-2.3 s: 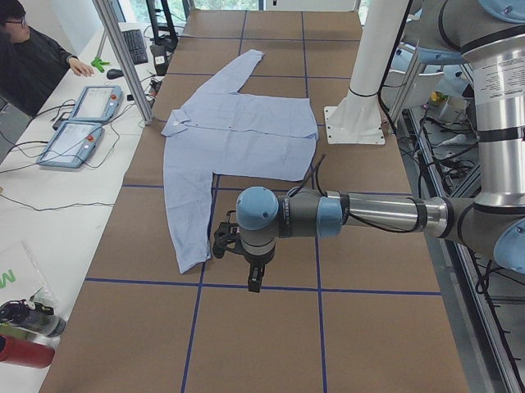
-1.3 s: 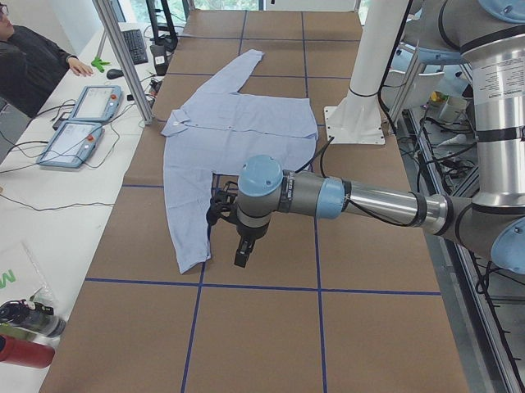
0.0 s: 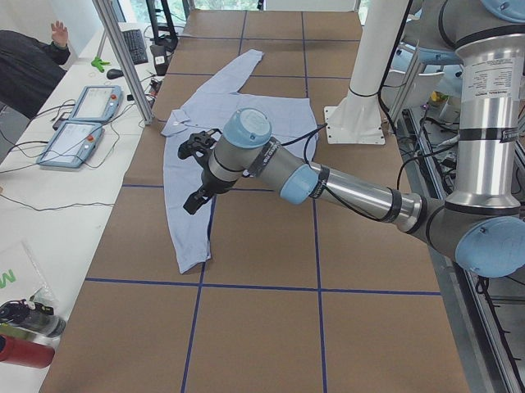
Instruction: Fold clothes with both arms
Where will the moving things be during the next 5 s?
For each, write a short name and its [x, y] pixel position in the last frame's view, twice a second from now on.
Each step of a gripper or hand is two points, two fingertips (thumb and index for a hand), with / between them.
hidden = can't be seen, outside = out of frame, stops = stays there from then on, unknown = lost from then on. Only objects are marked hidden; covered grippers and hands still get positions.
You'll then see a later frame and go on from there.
human hand on the right: [52, 26]/[57, 21] outside outside outside outside outside outside outside [72, 10]/[78, 11] [82, 49]/[87, 52] [89, 71]/[94, 75]
robot's right gripper: [259, 11]/[260, 6] [255, 36]/[258, 30] [259, 51]/[263, 45] [260, 54]/[263, 50] [260, 55]/[263, 51] [261, 56]/[262, 53] [261, 55]/[261, 55] [255, 54]/[255, 54] [230, 61]/[230, 61] [211, 63]/[211, 63] [202, 81]/[202, 81]

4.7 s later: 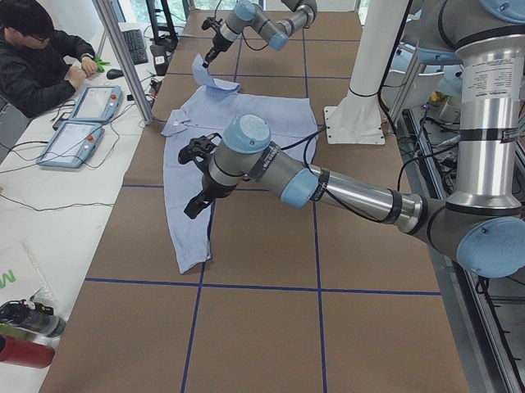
human hand on the left: [81, 71]/[85, 74] [85, 74]/[90, 77] [89, 77]/[95, 81] stops
human hand on the right: [88, 71]/[92, 75] [89, 72]/[95, 76] [91, 72]/[98, 77] [91, 72]/[98, 77] [70, 50]/[71, 47] [60, 40]/[60, 34] [70, 51]/[72, 49] [81, 63]/[85, 64] [88, 70]/[94, 75] stops
robot's left gripper: [193, 215]/[216, 196] [193, 215]/[215, 196] [192, 215]/[215, 196] [192, 215]/[215, 196] [186, 213]/[210, 195] [182, 237]/[203, 217] [190, 258]/[206, 236] [192, 257]/[202, 235] [195, 261]/[203, 242] [199, 264]/[206, 247] [195, 263]/[202, 248]
robot's right gripper: [204, 69]/[205, 69] [203, 91]/[203, 90] [206, 106]/[206, 106] [206, 110]/[212, 104] [207, 88]/[218, 75] [221, 53]/[227, 43] [238, 35]/[240, 25] stops

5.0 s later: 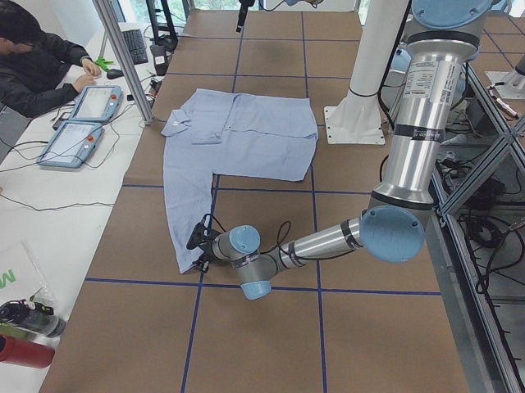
light blue shirt: [226, 150] [227, 149] [228, 148] [231, 145] [234, 142] [236, 140] [239, 137] stops
robot's left gripper: [195, 263]/[202, 248] [196, 259]/[200, 251] [199, 239]/[199, 239] [187, 190]/[187, 190] [193, 128]/[193, 127] [211, 95]/[211, 95] [220, 81]/[220, 81] [228, 88]/[230, 80] [234, 103]/[242, 89] [250, 124]/[258, 109] [272, 160]/[276, 142]
robot's right gripper: [239, 34]/[240, 24] [238, 34]/[240, 24] [238, 34]/[240, 24] [238, 34]/[240, 25] [238, 34]/[241, 25] [239, 34]/[241, 25] [239, 35]/[242, 26] [242, 40]/[244, 31] [252, 52]/[256, 44] [277, 69]/[281, 61] [290, 75]/[293, 67]

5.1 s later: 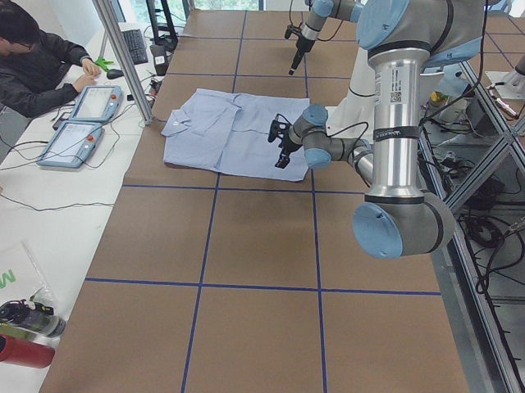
robot's left gripper: [277, 166]/[280, 148] [288, 176]/[289, 160] [289, 180]/[290, 166] [291, 180]/[292, 168] [293, 182]/[293, 172] [295, 183]/[295, 173] [298, 182]/[298, 173] [298, 181]/[298, 176] [298, 178]/[298, 177] stops
robot's right gripper: [290, 76]/[294, 68] [290, 76]/[293, 68] [290, 75]/[293, 67] [290, 76]/[294, 68] [291, 76]/[294, 68] [291, 76]/[295, 68] [291, 76]/[295, 68] [292, 77]/[296, 69] [296, 79]/[299, 71] [302, 88]/[307, 80] [307, 95]/[310, 89]

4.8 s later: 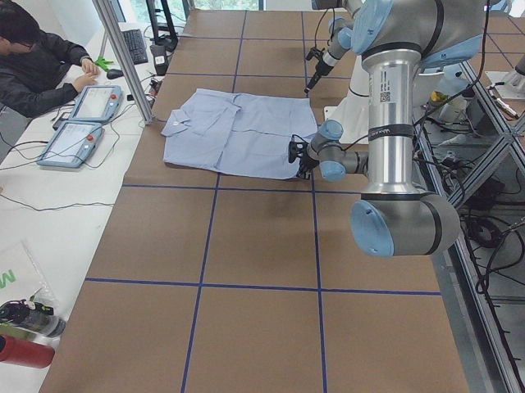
light blue shirt: [240, 136] [240, 136] [240, 136] [240, 136] [240, 136] [240, 135] [240, 134] [247, 129] [254, 124] [252, 126] [247, 131]
robot's left gripper: [298, 176]/[298, 176] [298, 177]/[298, 176] [298, 177]/[298, 176] [298, 176]/[298, 176] [298, 177]/[298, 176] [298, 176]/[298, 176] [299, 170]/[299, 170] [310, 133]/[310, 132] [326, 99]/[326, 99] [304, 108]/[304, 108] [274, 117]/[274, 116]
robot's right gripper: [305, 93]/[309, 87] [308, 101]/[312, 94] [307, 102]/[310, 97] [306, 102]/[309, 98] [305, 103]/[307, 98] [305, 104]/[307, 101] [304, 101]/[304, 101] [305, 84]/[305, 84] [313, 64]/[313, 63] [300, 61]/[300, 61] [278, 57]/[278, 57]

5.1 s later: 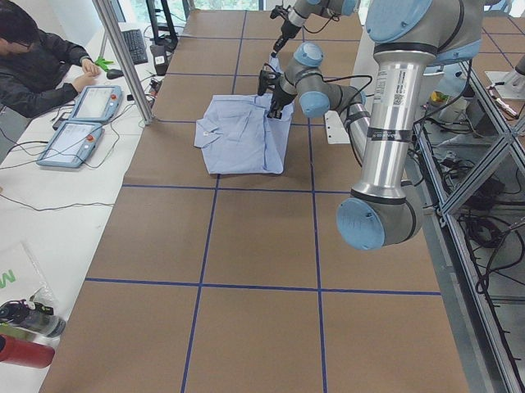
light blue shirt: [246, 133] [243, 133] [237, 135] [234, 135] stops
robot's left gripper: [268, 117]/[268, 117] [239, 127]/[239, 126] [214, 136]/[214, 136] [200, 155]/[200, 155] [195, 163]/[196, 162] [200, 161]/[211, 149] [233, 168]/[242, 153] [252, 172]/[260, 158] [255, 176]/[262, 163] [260, 174]/[264, 165] [261, 171]/[261, 170]
robot's right gripper: [272, 59]/[272, 59] [248, 72]/[249, 72] [235, 75]/[235, 75] [222, 89]/[222, 89] [220, 89]/[220, 88] [216, 81]/[220, 75] [216, 79]/[221, 72] [219, 77]/[224, 70] stops

